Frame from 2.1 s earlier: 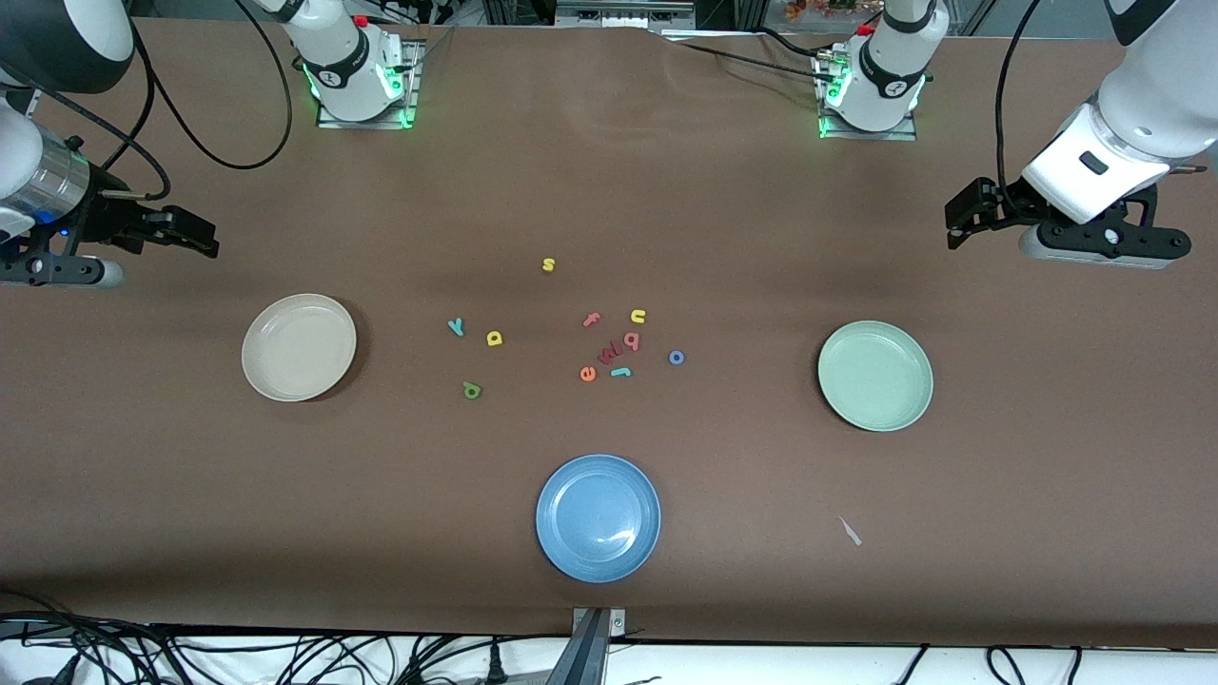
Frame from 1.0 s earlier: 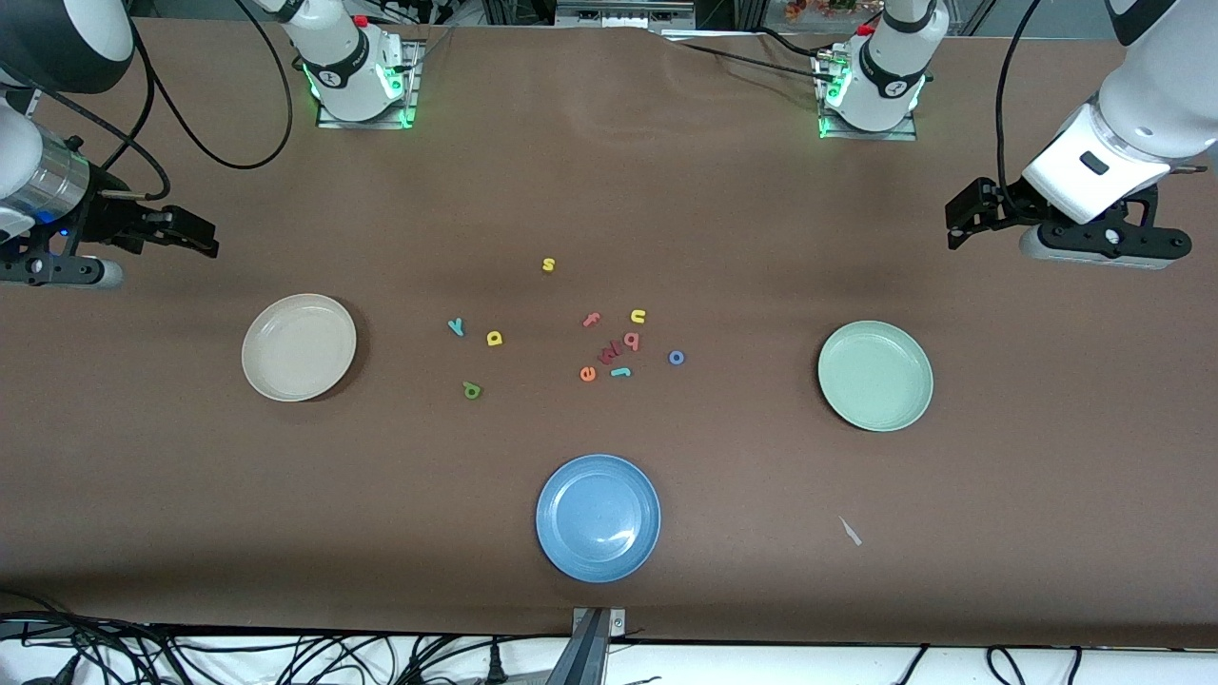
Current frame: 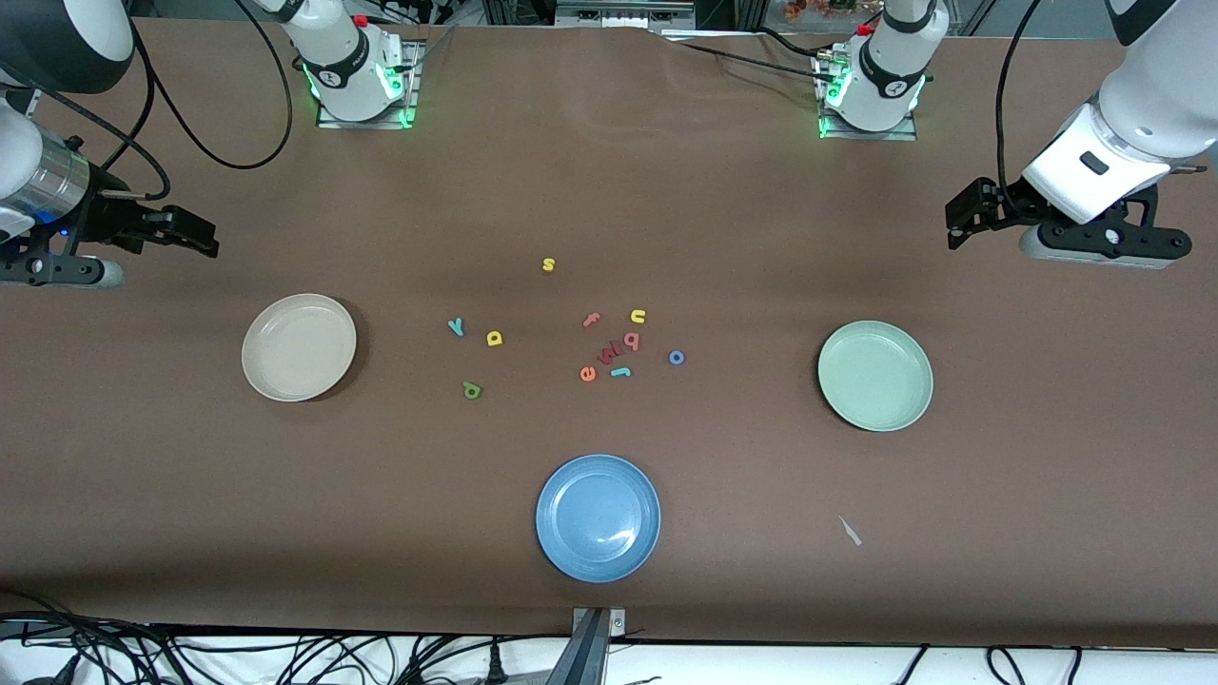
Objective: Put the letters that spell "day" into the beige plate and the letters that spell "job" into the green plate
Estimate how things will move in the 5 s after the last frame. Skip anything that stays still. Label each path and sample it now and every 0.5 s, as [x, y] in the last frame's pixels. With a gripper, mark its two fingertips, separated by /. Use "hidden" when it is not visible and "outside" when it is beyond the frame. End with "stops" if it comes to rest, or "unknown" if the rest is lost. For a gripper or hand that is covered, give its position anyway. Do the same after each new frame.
robot's left gripper: [951, 243]/[1027, 250] [951, 243]/[1027, 250] [951, 243]/[1027, 250] [948, 242]/[1024, 250] [948, 242]/[1024, 250] [947, 240]/[1023, 247] [947, 238]/[1023, 245] [942, 238]/[1017, 246] [941, 243]/[1016, 251] [939, 243]/[1013, 251] [922, 241]/[996, 250]

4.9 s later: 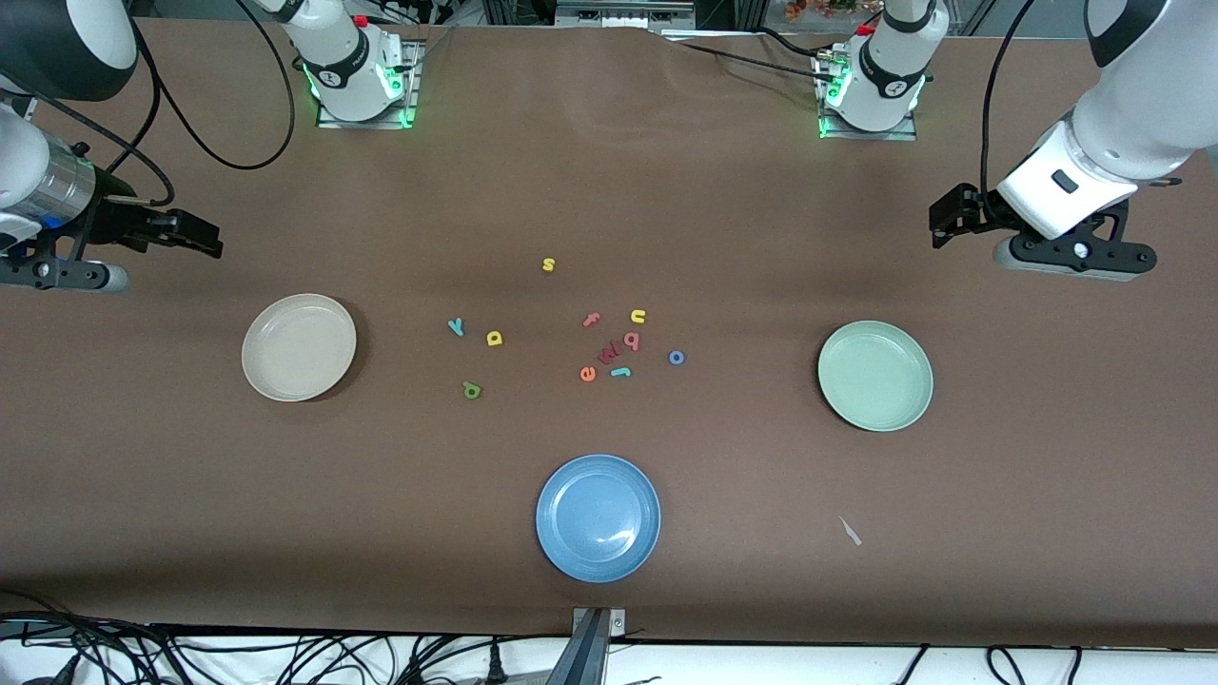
robot's left gripper: [935, 241]/[1009, 250] [858, 264]/[925, 277] [750, 343]/[808, 356] [674, 359]/[727, 358] [660, 359]/[707, 354] [650, 359]/[690, 354] [663, 362]/[696, 359] [671, 362]/[683, 361] [699, 370]/[712, 370] [806, 379]/[820, 383] [877, 378]/[889, 386]
robot's right gripper: [150, 247]/[218, 252] [152, 247]/[219, 252] [201, 245]/[267, 249] [297, 280]/[357, 280] [390, 317]/[442, 310] [415, 336]/[463, 325] [432, 335]/[476, 324] [441, 334]/[472, 327] [444, 334]/[466, 329] [449, 334]/[459, 331] [428, 339]/[436, 337]

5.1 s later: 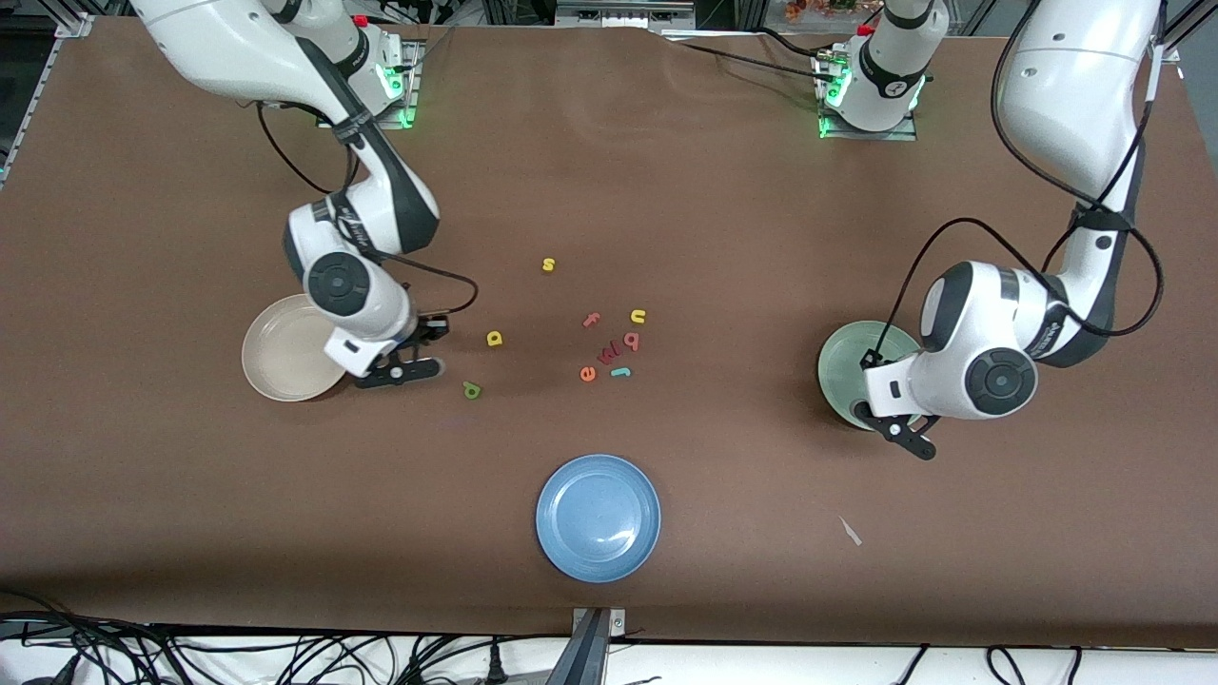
robot's left gripper: [873, 376]/[885, 384] [845, 378]/[856, 387] [830, 371]/[862, 394] [779, 358]/[826, 385] [704, 337]/[754, 354] [640, 327]/[681, 338] [619, 317]/[650, 328] [617, 330]/[648, 341] [616, 328]/[646, 339] [623, 336]/[638, 342] [632, 343]/[644, 347]
robot's right gripper: [414, 343]/[422, 341] [341, 354]/[349, 353] [294, 353]/[306, 351] [297, 364]/[343, 354] [341, 366]/[392, 363] [387, 366]/[437, 374] [421, 373]/[467, 386] [441, 377]/[486, 390] [449, 379]/[486, 389] [454, 382]/[484, 390] [458, 384]/[481, 391]

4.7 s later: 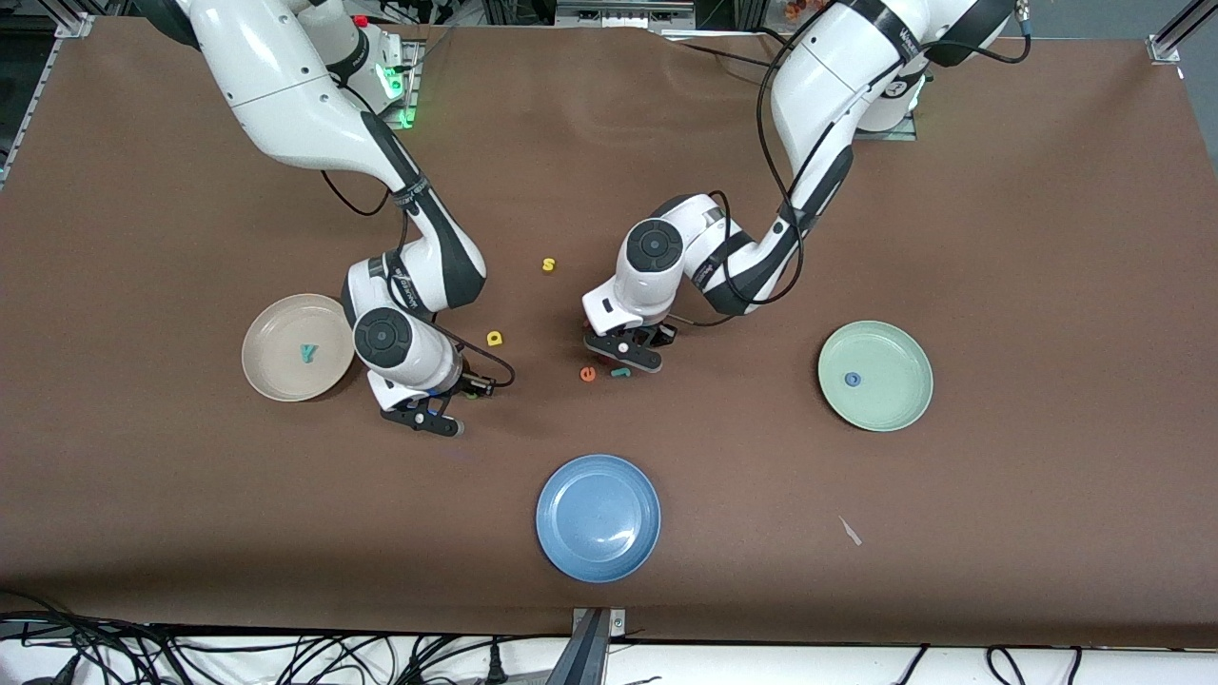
green letter d: [472, 390] [472, 390] [471, 391] [467, 393] [450, 382] [410, 354] [365, 347] [335, 342] hidden [335, 342] [335, 342]
robot's left gripper: [624, 337]/[636, 342] [653, 350]/[666, 354] [761, 371]/[775, 377] [865, 377]/[879, 383] [890, 375]/[903, 382] [875, 367]/[902, 384] [828, 358]/[873, 387] [763, 361]/[816, 378] [677, 367]/[731, 365] [629, 386]/[681, 382] [604, 371]/[653, 369]
robot's right gripper: [456, 383]/[483, 391] [459, 385]/[480, 391] [461, 386]/[478, 391] [462, 390]/[480, 396] [446, 383]/[465, 387] [398, 353]/[417, 354] [321, 336]/[341, 334] [310, 333]/[348, 331] [347, 325]/[396, 327] [425, 323]/[474, 328] [465, 332]/[513, 334]

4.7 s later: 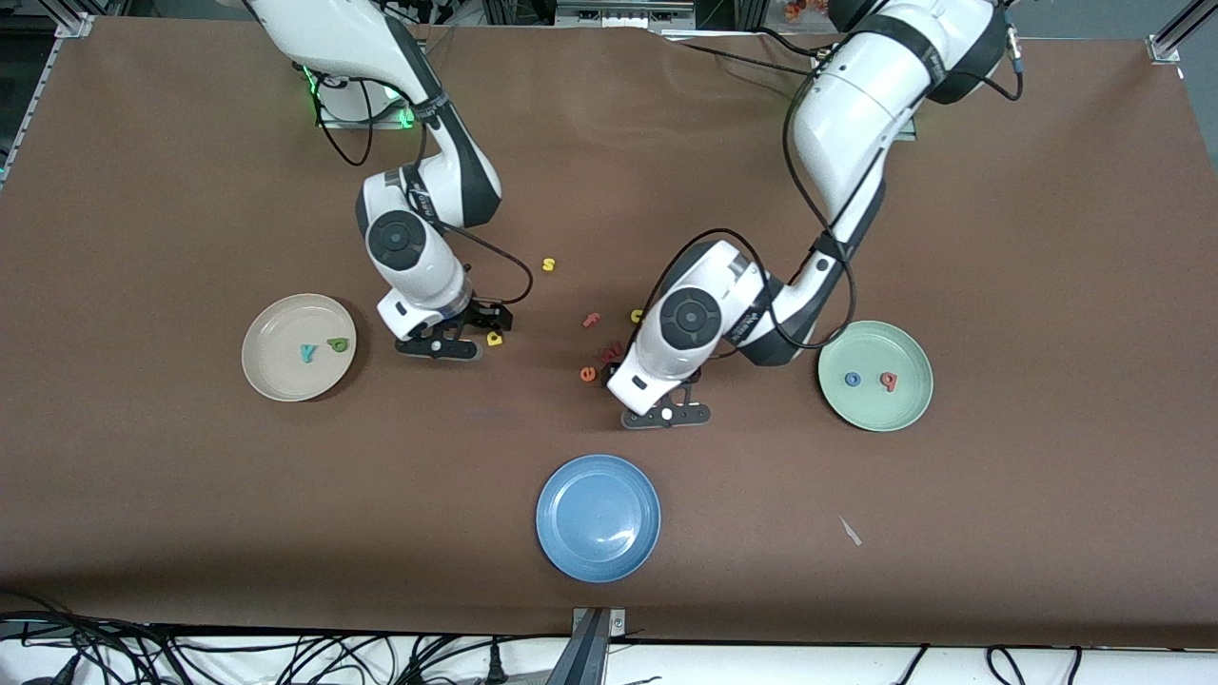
robot's left gripper: [617, 384]/[668, 381] [604, 369]/[651, 367] [602, 376]/[646, 374] [601, 375]/[642, 373] [605, 374]/[636, 373] [610, 374]/[628, 373] [635, 378]/[654, 376] [710, 386]/[731, 388] [787, 378]/[808, 383] [854, 361]/[873, 367] [856, 350]/[873, 357]
robot's right gripper: [448, 326]/[496, 331] [468, 337]/[514, 340] [474, 340]/[511, 342] [480, 340]/[508, 342] [485, 340]/[506, 342] [488, 341]/[503, 342] [482, 345]/[498, 347] [406, 351]/[423, 350] [331, 346]/[348, 346] [306, 345]/[346, 344] [315, 332]/[369, 333]

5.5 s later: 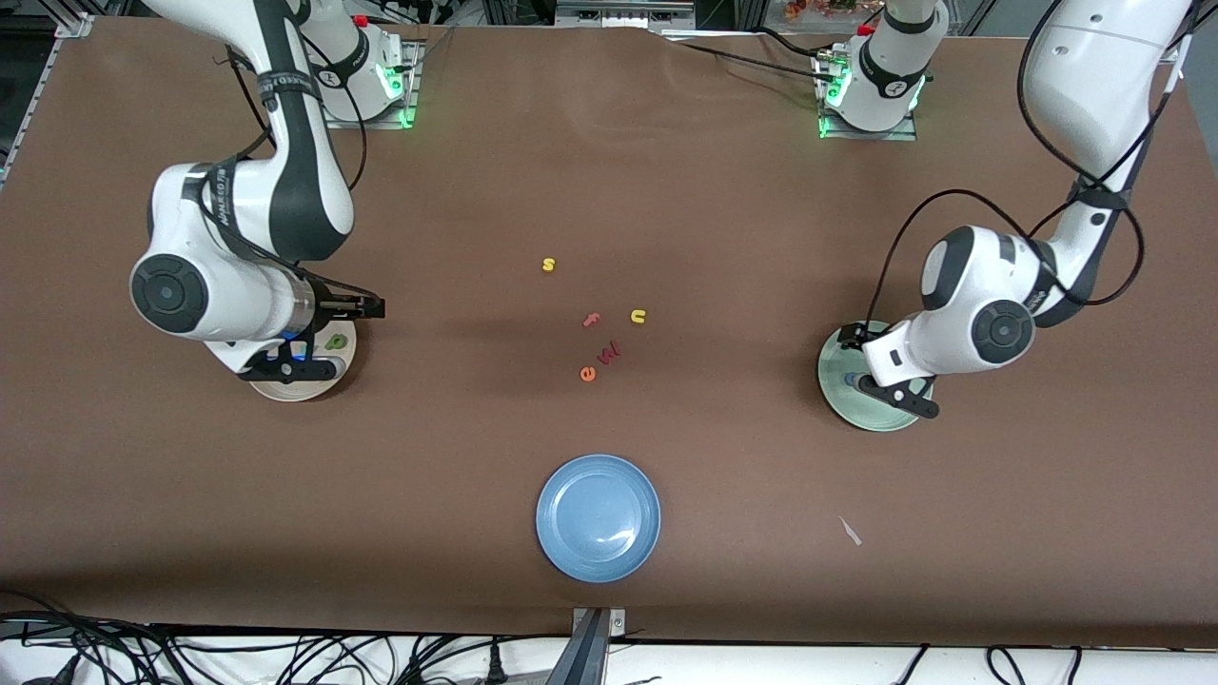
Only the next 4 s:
robot's left gripper: [844, 344]/[884, 361] [897, 346]/[954, 363] [940, 313]/[1009, 331] [975, 289]/[1051, 308] [983, 264]/[1063, 282] [997, 239]/[1073, 252] [985, 239]/[1059, 251] stops
robot's right gripper: [318, 310]/[375, 310] [300, 302]/[360, 297] [213, 265]/[281, 259] [166, 242]/[239, 236] stops

